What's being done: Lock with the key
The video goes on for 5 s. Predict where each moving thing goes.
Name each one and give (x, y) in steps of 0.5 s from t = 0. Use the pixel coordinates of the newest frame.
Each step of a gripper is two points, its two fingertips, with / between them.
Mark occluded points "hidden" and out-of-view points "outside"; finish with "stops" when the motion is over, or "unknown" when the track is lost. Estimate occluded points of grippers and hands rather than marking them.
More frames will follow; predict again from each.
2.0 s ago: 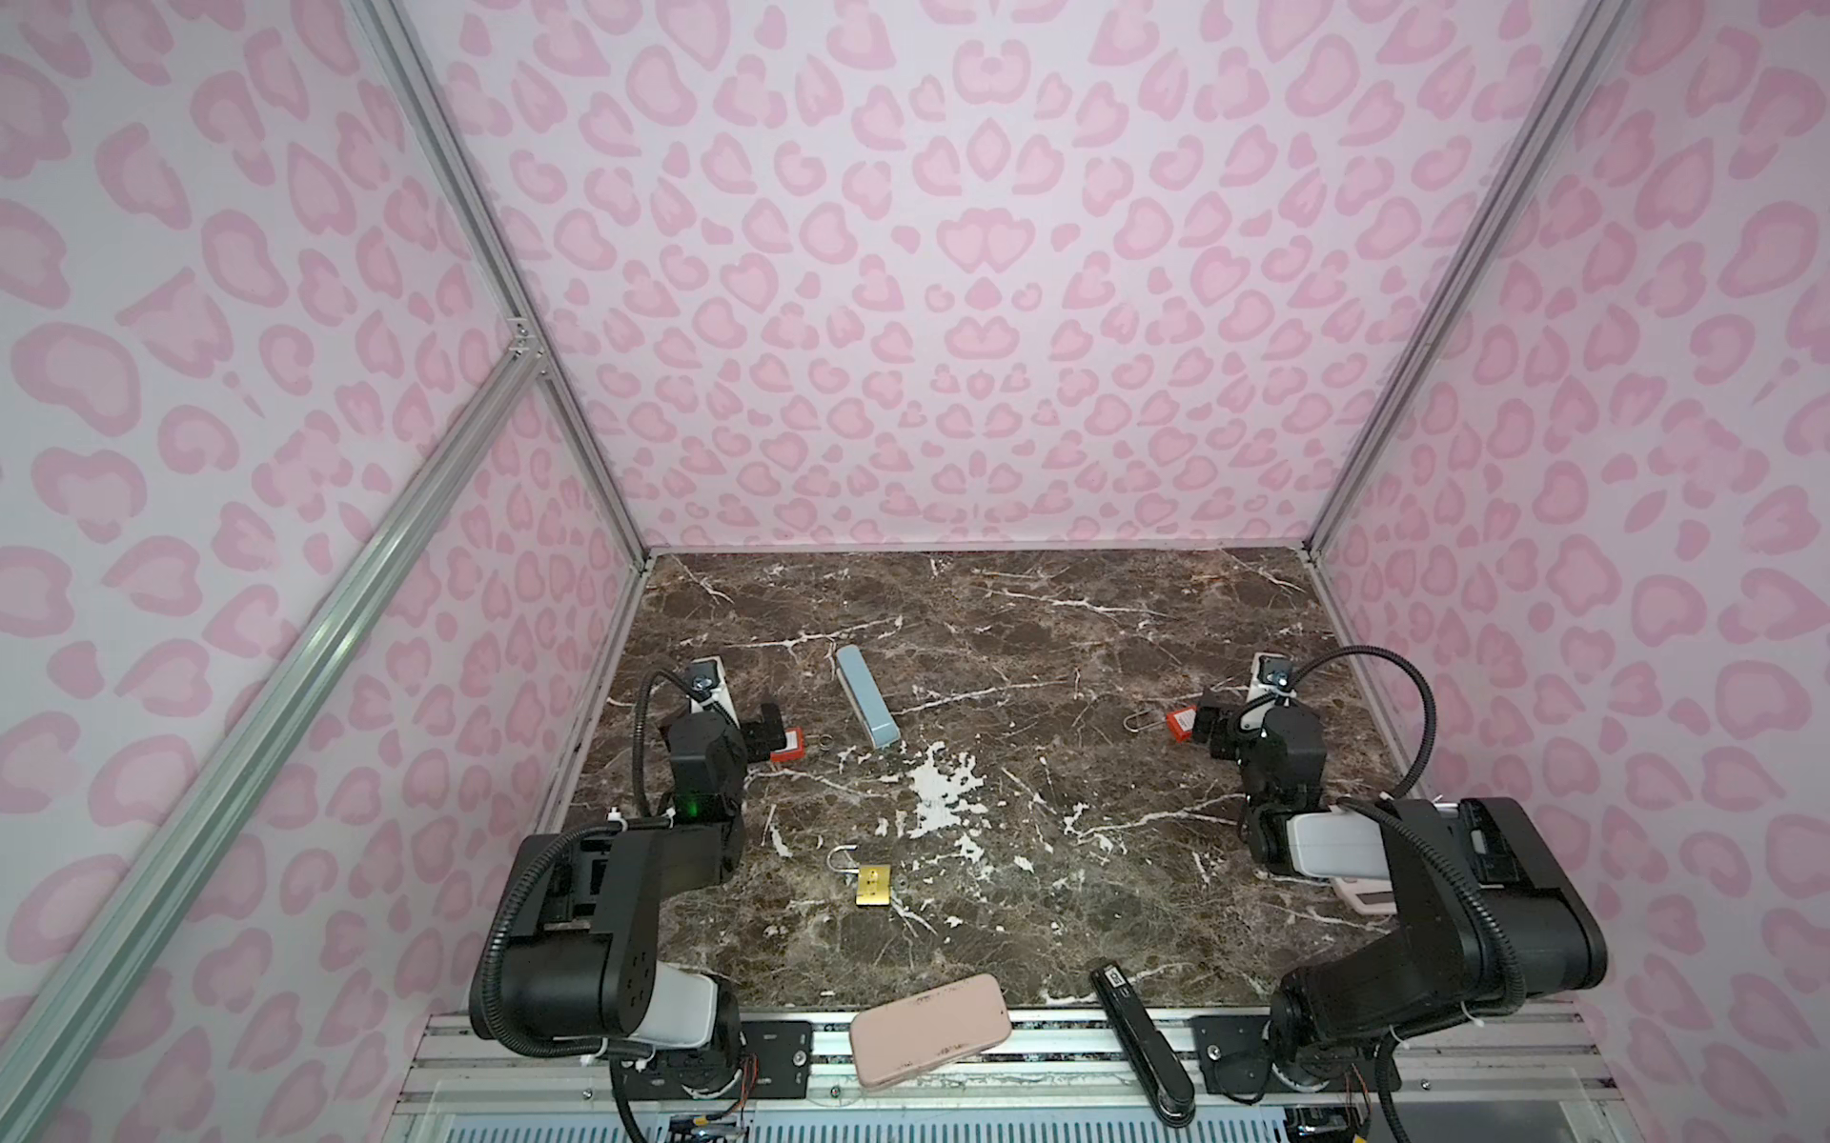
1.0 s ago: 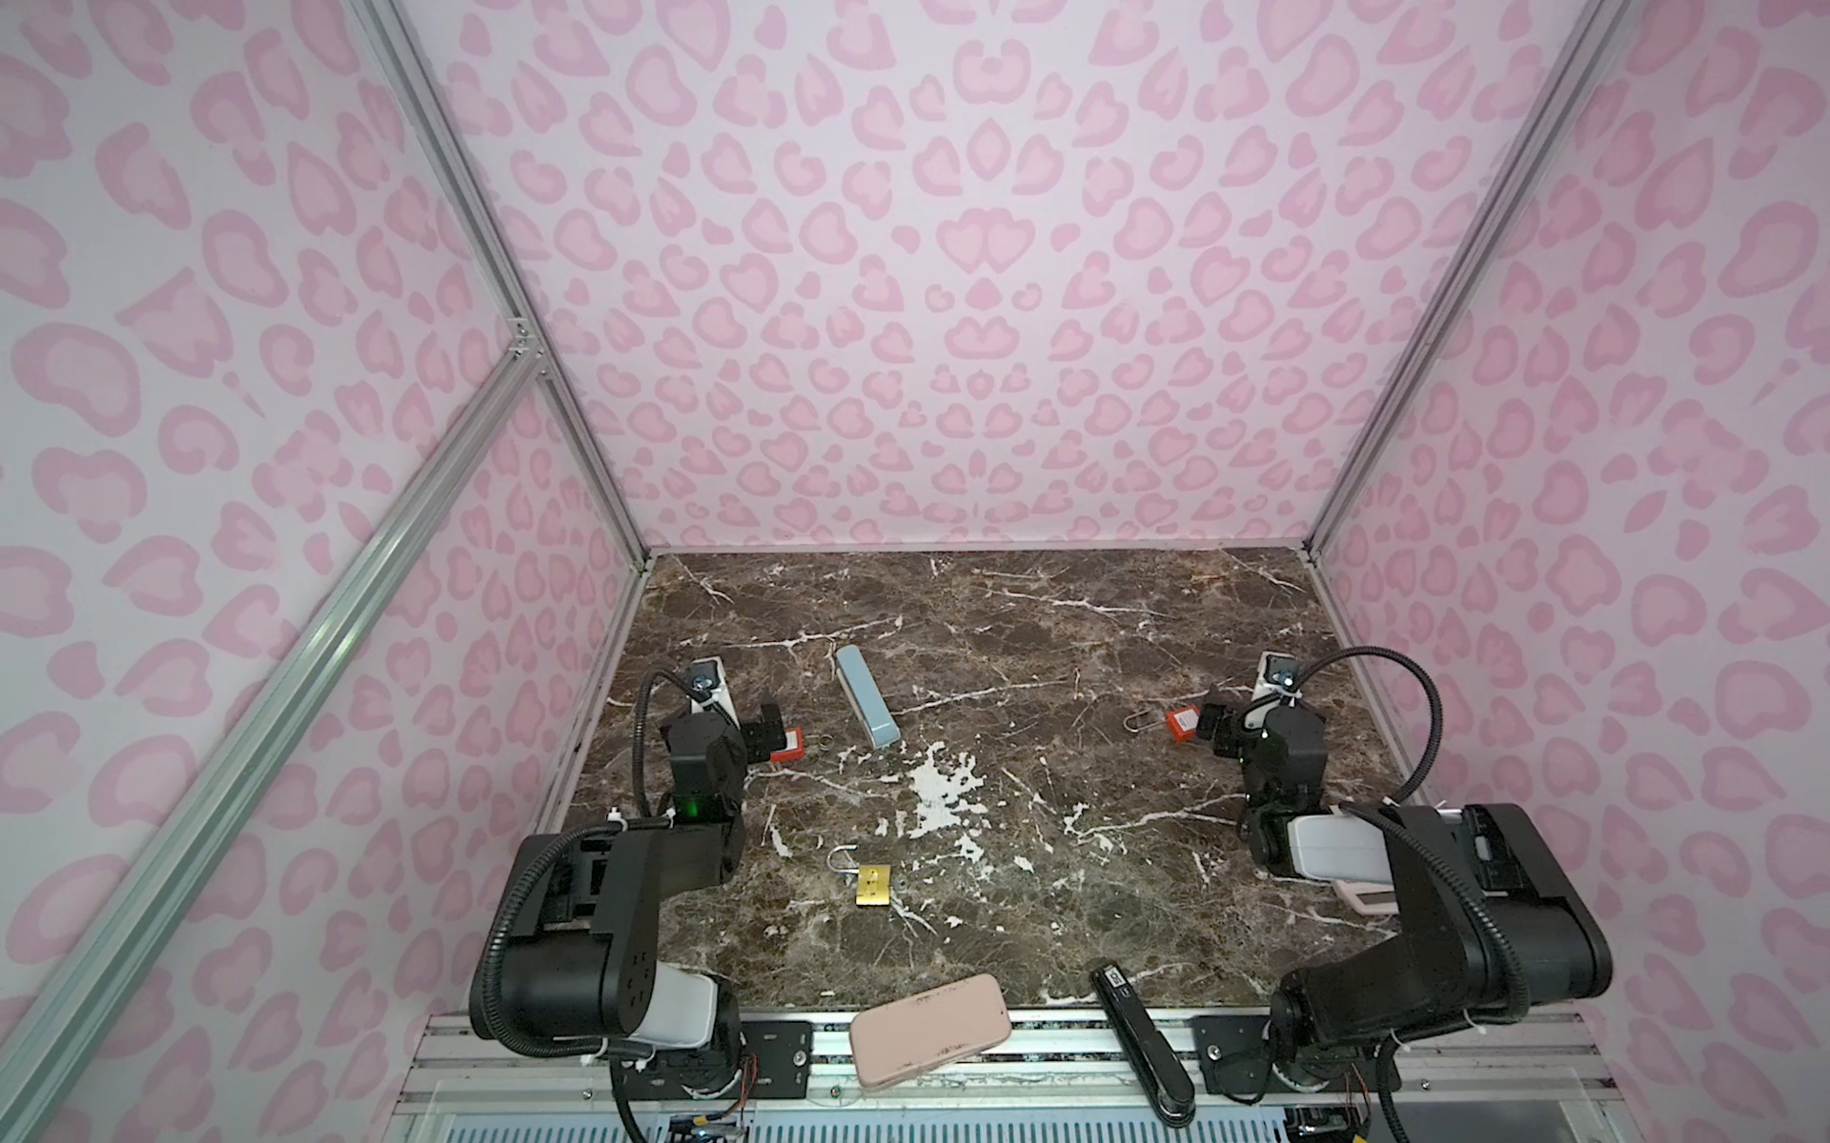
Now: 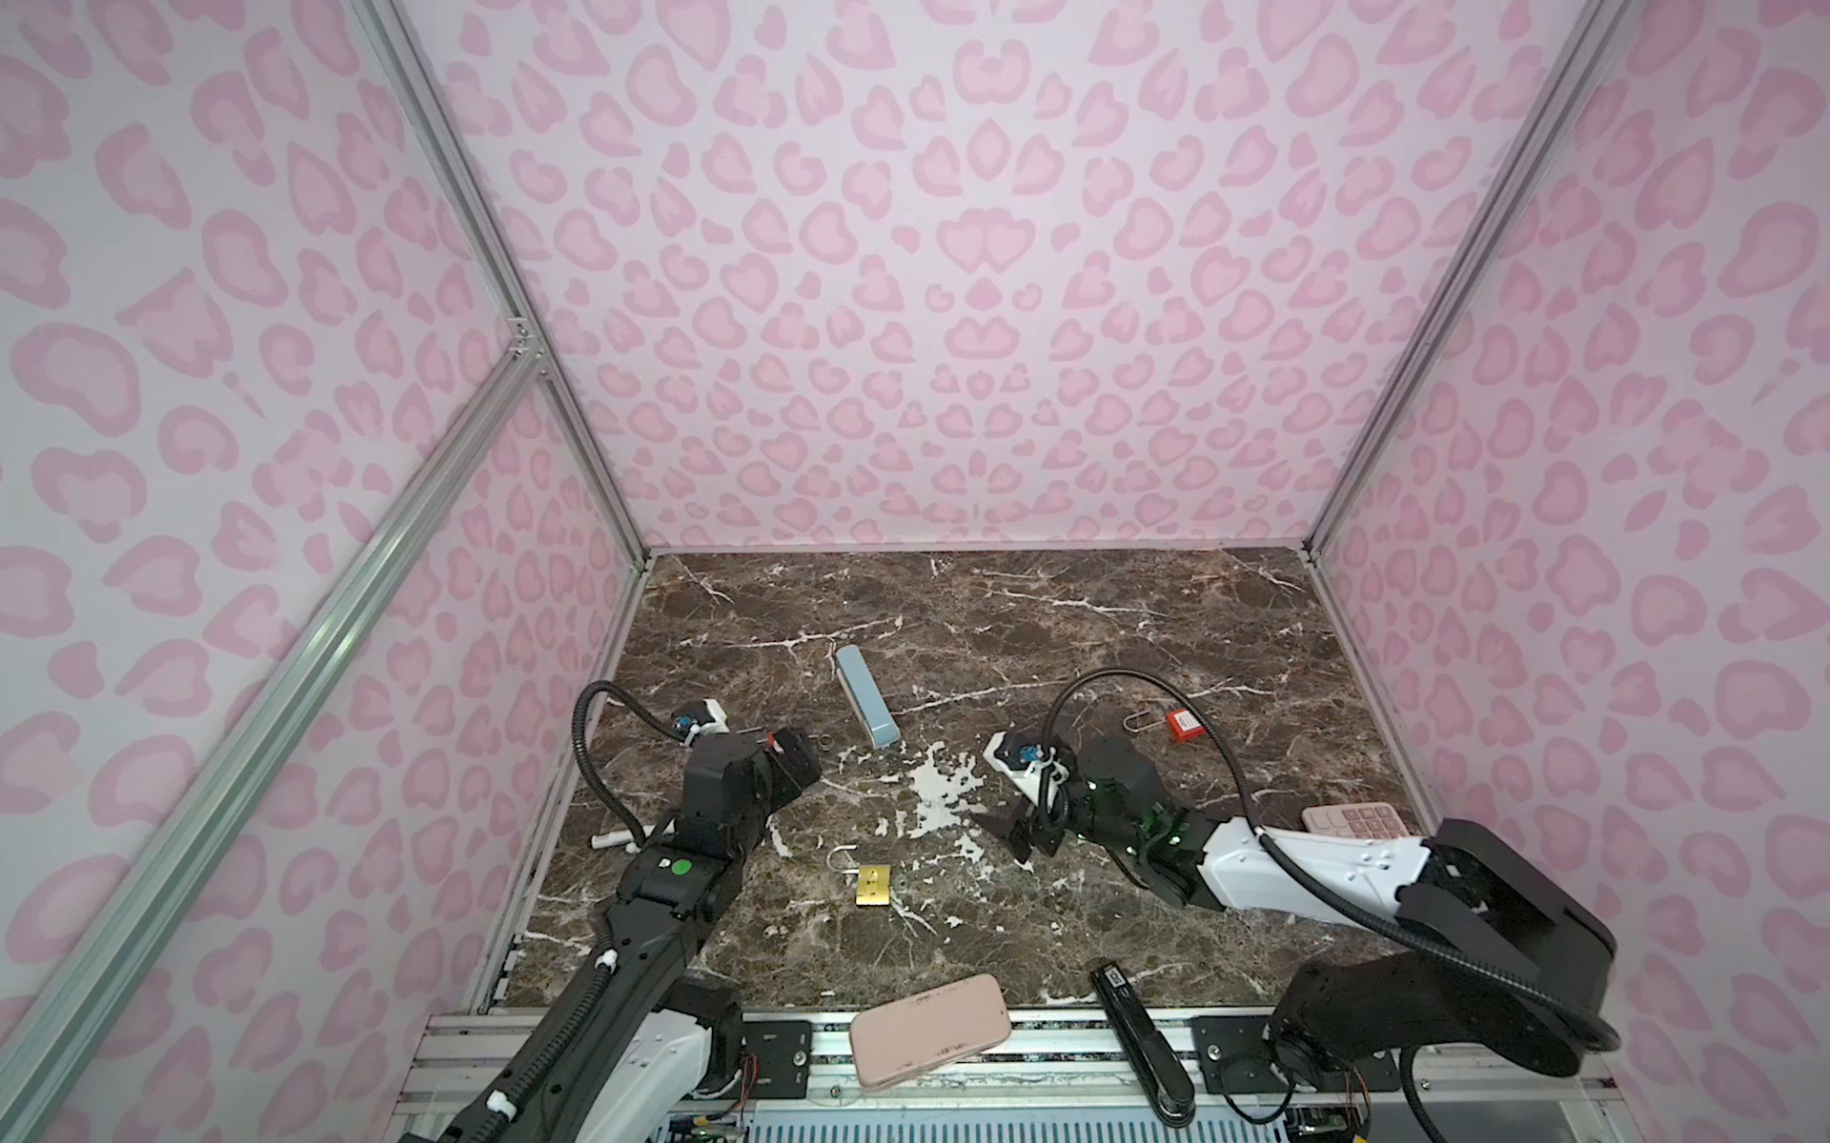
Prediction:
brass padlock: (866, 880) (866, 880) (867, 880) (869, 880) (871, 880) (885, 842) (905, 778) (910, 743) (909, 729) (911, 712) (916, 636)
small silver key: (895, 906) (895, 906) (895, 906) hidden hidden hidden hidden hidden hidden hidden (944, 612)
robot's left gripper: (741, 770)/(799, 732) (765, 817)/(820, 772) (769, 841)/(820, 793) (773, 841)/(824, 792) (780, 837)/(830, 788) (792, 814)/(839, 767) (830, 776)/(872, 743) (871, 756)/(900, 734) (900, 722)/(914, 709) (909, 712)/(913, 708) (911, 627)/(916, 623)
robot's right gripper: (973, 813)/(1009, 750) (898, 882)/(908, 816) (876, 909)/(880, 852) (872, 911)/(874, 864) (874, 906)/(876, 871) (895, 859)/(903, 826) (914, 790)/(928, 762) (905, 759)/(920, 734) (900, 749)/(915, 723) (896, 741)/(916, 708) (973, 609)/(998, 602)

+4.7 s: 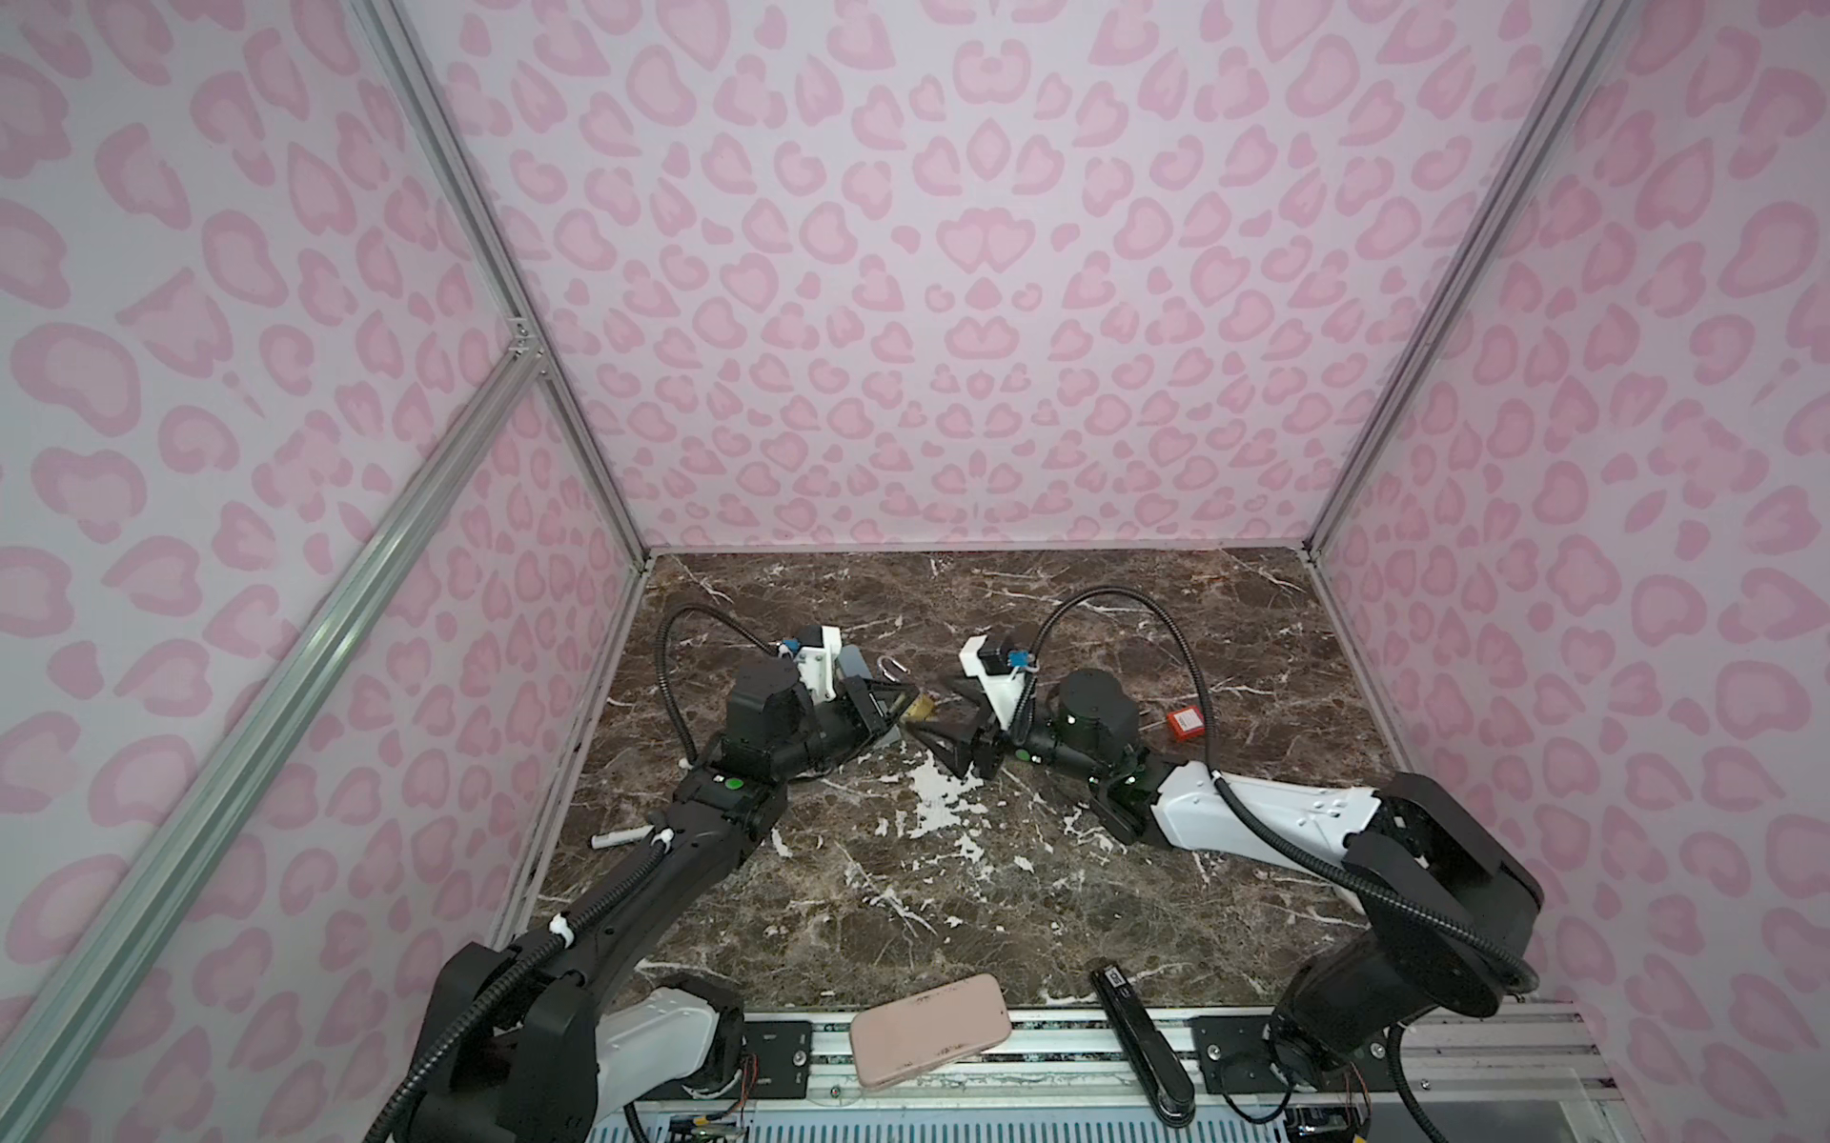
brass padlock: (912, 703) (918, 592) (956, 563) (966, 557) (969, 557) (992, 586) (989, 592) (986, 599) (984, 606) (989, 597) (995, 588)
small silver key: hidden (944, 612) (984, 588) (995, 577) (998, 577) (1018, 603) (1019, 607) (1020, 611) (1021, 614) (1026, 603) (1032, 592)
robot's left gripper: (909, 695)/(915, 690) (914, 581)/(917, 578) (956, 547)/(958, 544) (964, 546)/(967, 543) (960, 549)/(969, 538) (914, 550)/(929, 538) (941, 562)/(953, 546) (959, 567)/(972, 553) (962, 575)/(973, 561) (965, 579)/(972, 570) (964, 579)/(968, 574)
robot's right gripper: (910, 721)/(939, 678) (977, 596)/(992, 600) (973, 577)/(974, 581) (969, 564)/(968, 567) (976, 562)/(975, 563) (999, 592)/(1002, 593) (988, 631)/(992, 631) (985, 613)/(988, 613) (995, 605)/(998, 605) (1007, 583)/(1008, 584) (1009, 580)/(1010, 581)

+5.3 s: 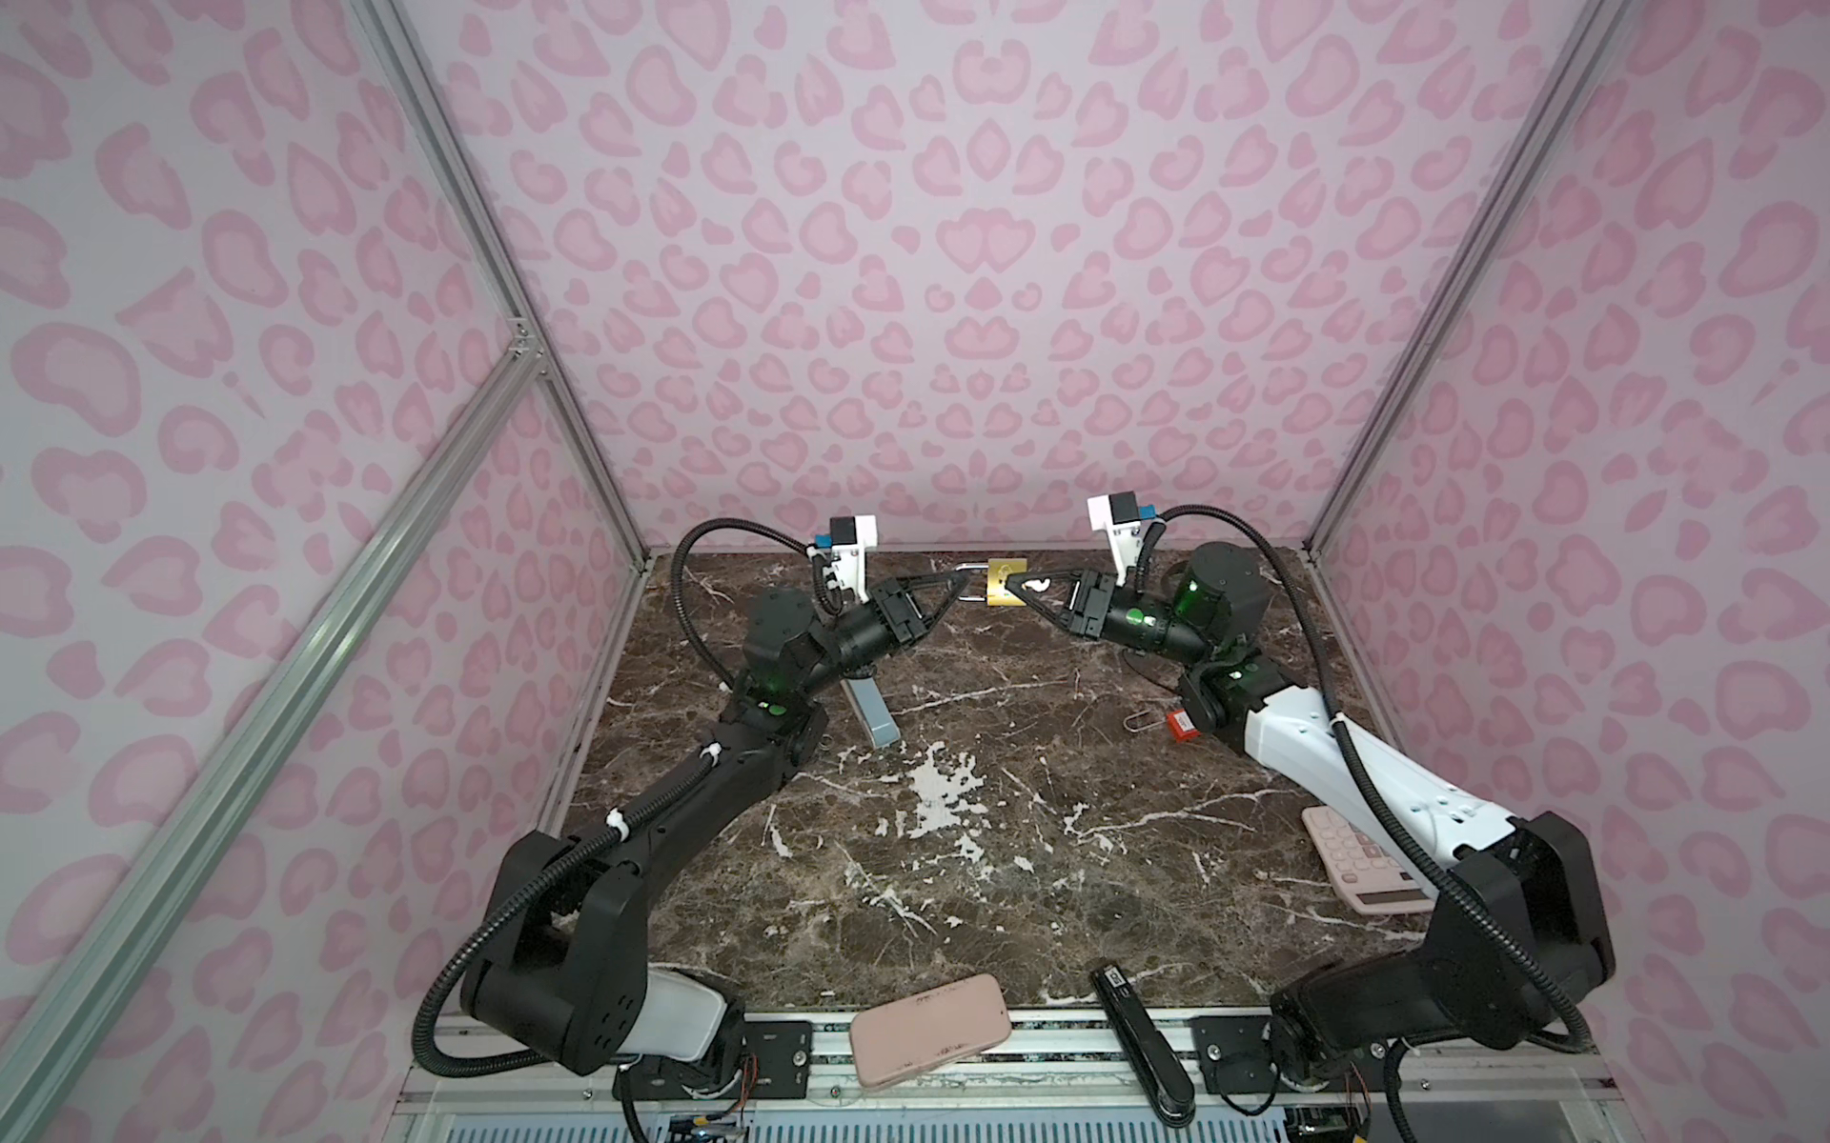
robot's right gripper: (1008, 581)/(1010, 582) (1010, 581)/(1011, 582) (1004, 576)/(1005, 577) (991, 562)/(990, 565) (978, 551)/(978, 553) (986, 554)/(986, 555) (996, 556)/(996, 558) (992, 557)/(990, 559) (990, 564)/(985, 569) (1010, 570)/(1007, 573) (1009, 572)/(1008, 573)

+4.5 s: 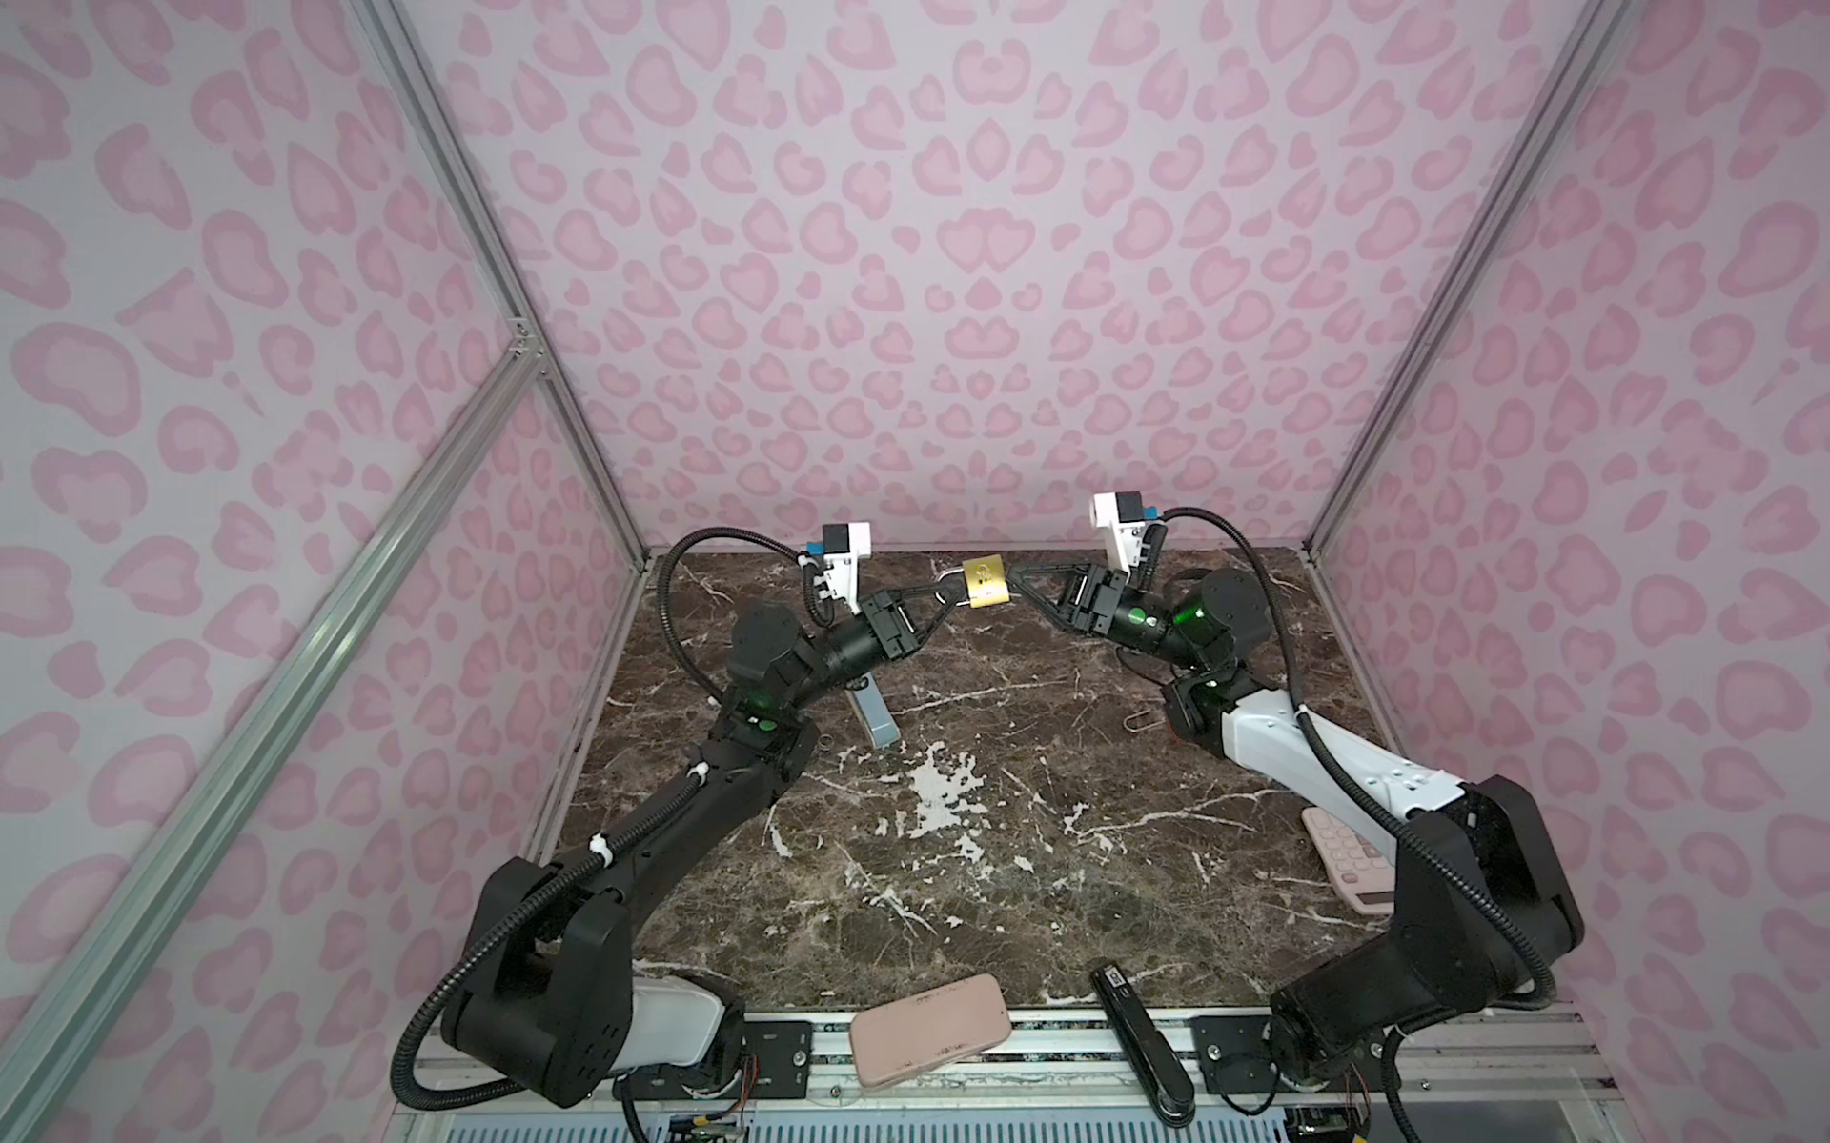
brass padlock: (978, 583) (978, 583) (978, 583) (976, 583) (970, 590) (968, 666) (968, 728) (966, 750) stops
small silver key: (1021, 580) (1021, 580) (1021, 580) (1019, 580) (1032, 575) (1046, 582) (1049, 590) (1048, 592) (1047, 594) (1048, 596) (1060, 632)
robot's left gripper: (959, 587)/(960, 586) (960, 587)/(960, 586) (959, 587)/(959, 586) (956, 586)/(957, 586) (950, 585)/(951, 584) (959, 661)/(960, 660) (952, 745)/(954, 745) (957, 769)/(959, 769) (958, 758)/(969, 759) (963, 740)/(980, 742) (966, 730)/(991, 732)
robot's right gripper: (1010, 570)/(1007, 573) (1009, 572)/(1008, 573) (1012, 573)/(1012, 573) (1021, 571)/(1021, 571) (1037, 566)/(1037, 566) (1060, 579)/(1060, 579) (1059, 593)/(1059, 593) (1058, 596)/(1058, 596) (1056, 594)/(1056, 594) (1056, 596)/(1056, 596) (1062, 627)/(1062, 628)

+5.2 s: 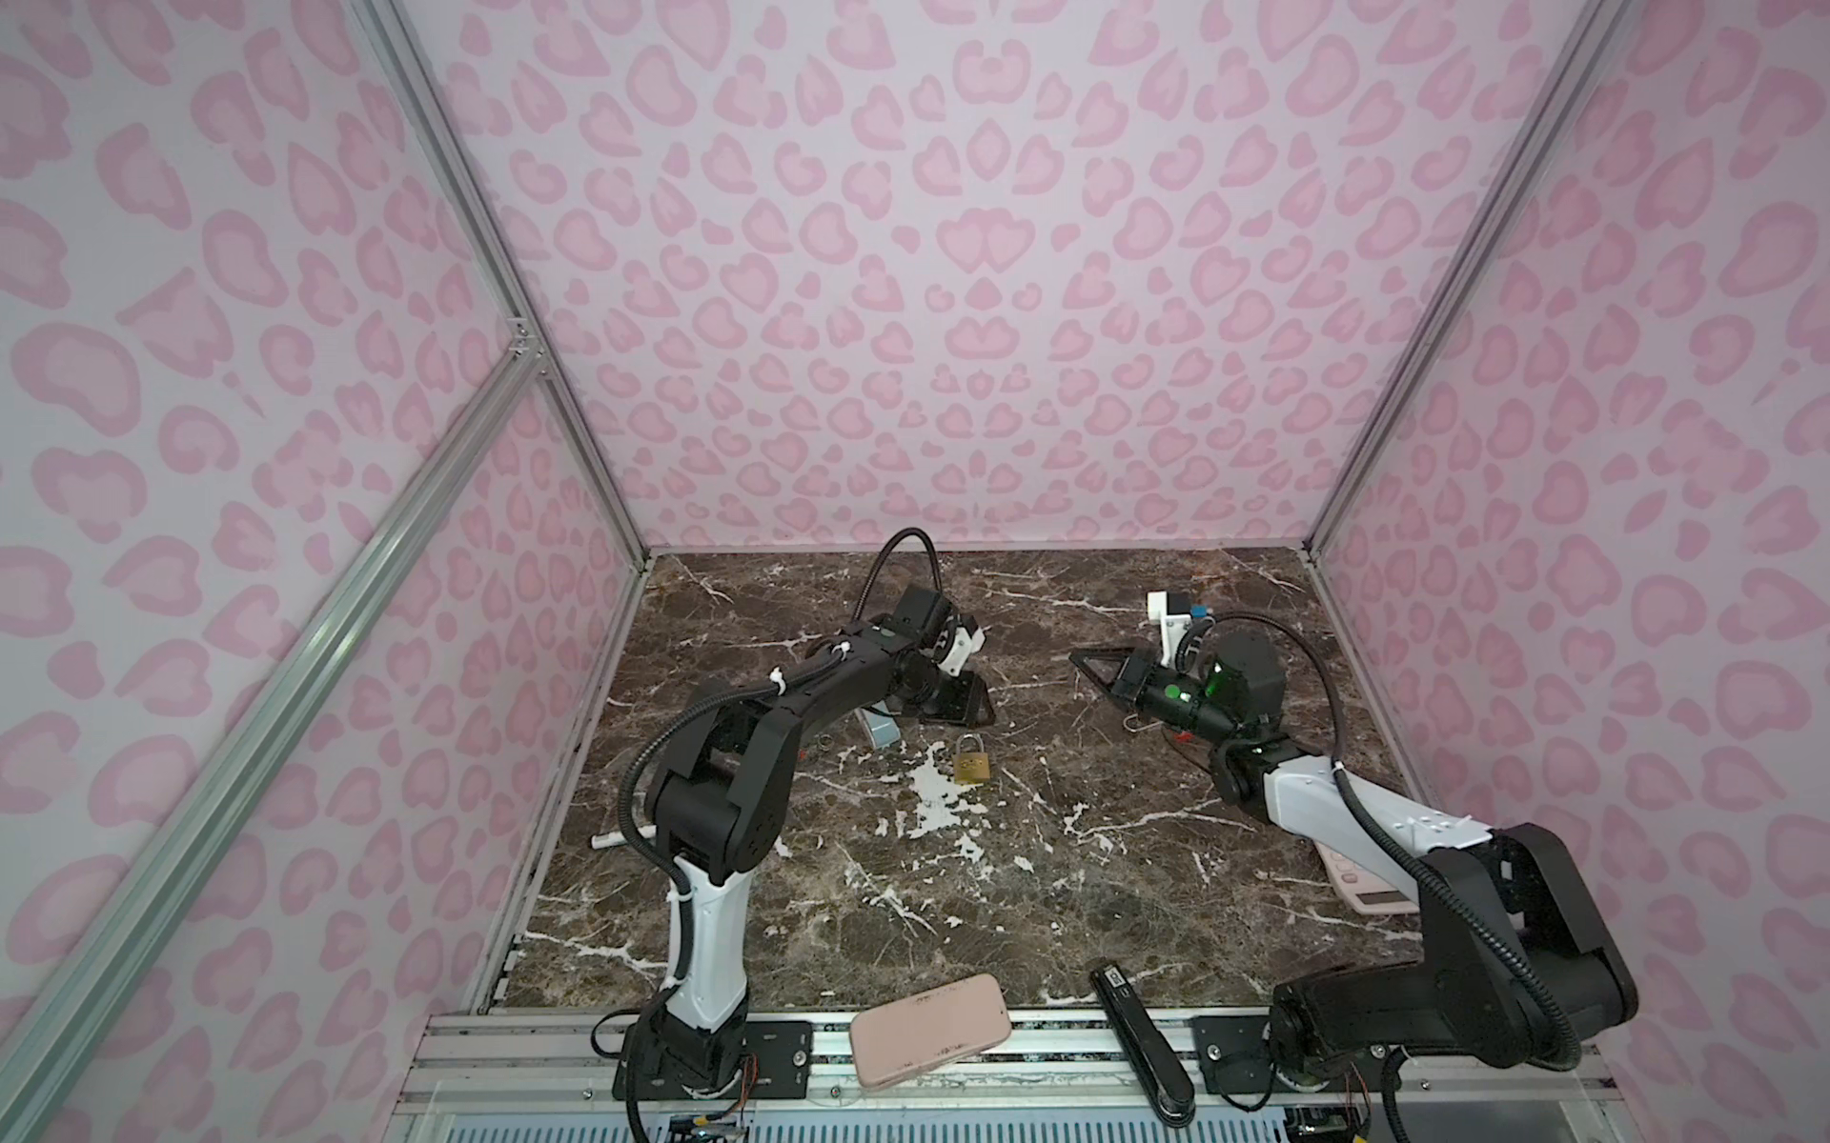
small silver key: (1067, 654) (1048, 721) (1024, 741) (1013, 749) (1008, 746) (1002, 744) (1002, 744) (1003, 745) (1006, 750) (1014, 768) (1008, 767)
robot's left gripper: (969, 717)/(994, 720) (965, 672)/(992, 674) (949, 705)/(977, 705) (945, 713)/(973, 713) (944, 713)/(972, 714) (942, 714)/(970, 715) stops
robot's right gripper: (1074, 653)/(1074, 654) (1058, 728)/(1059, 729) (1031, 748)/(1031, 749) (1019, 746)/(1019, 747) (1013, 748)/(1014, 749) (1006, 747)/(1023, 767) (1013, 731)/(1036, 755) (1005, 727)/(1010, 731) (1008, 752)/(1010, 753) (1020, 774)/(1022, 776) (1011, 770)/(1015, 773)

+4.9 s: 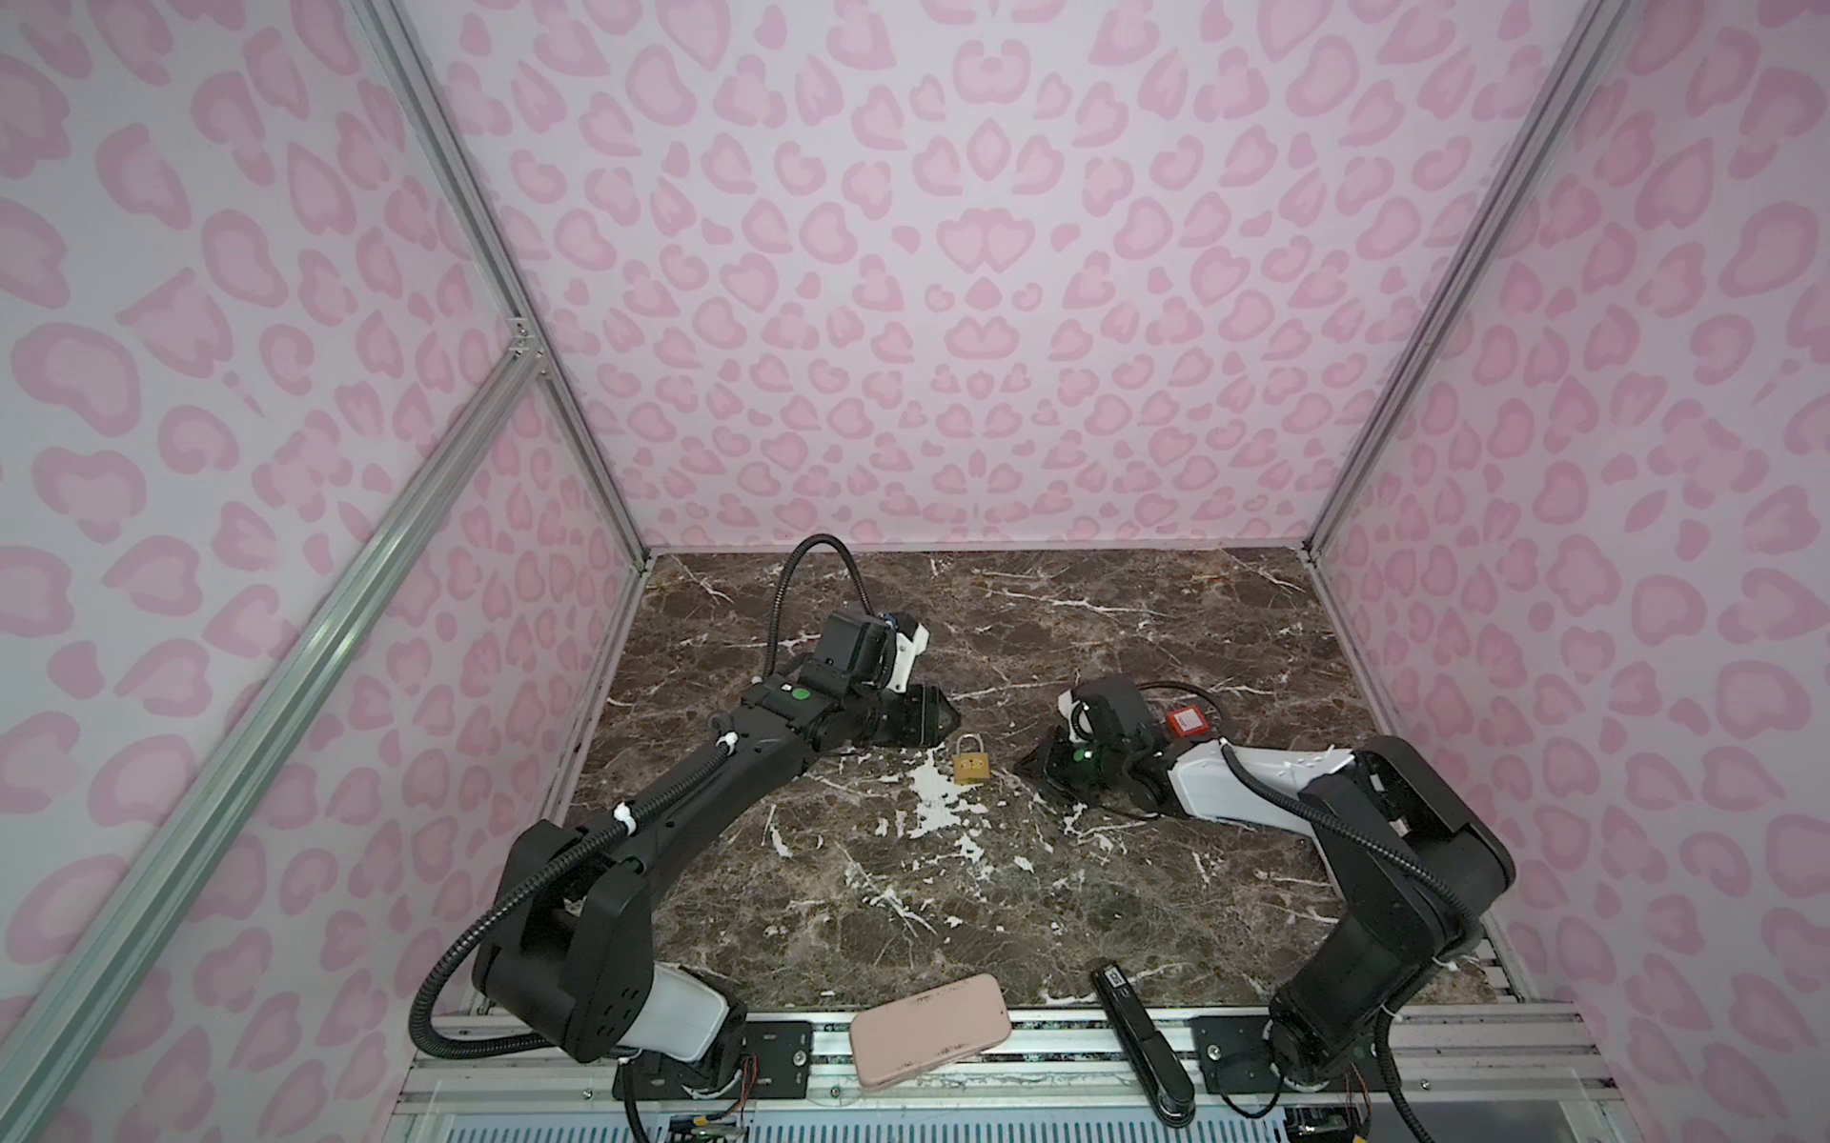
robot's left gripper: (930, 720)/(959, 720) (929, 721)/(958, 721) (927, 722)/(956, 722) (926, 720)/(955, 720) (926, 719)/(956, 719) (929, 715)/(958, 715) (929, 716)/(958, 716) (924, 714)/(953, 713) (914, 716)/(943, 714) (902, 715)/(931, 712) (877, 718)/(907, 710)

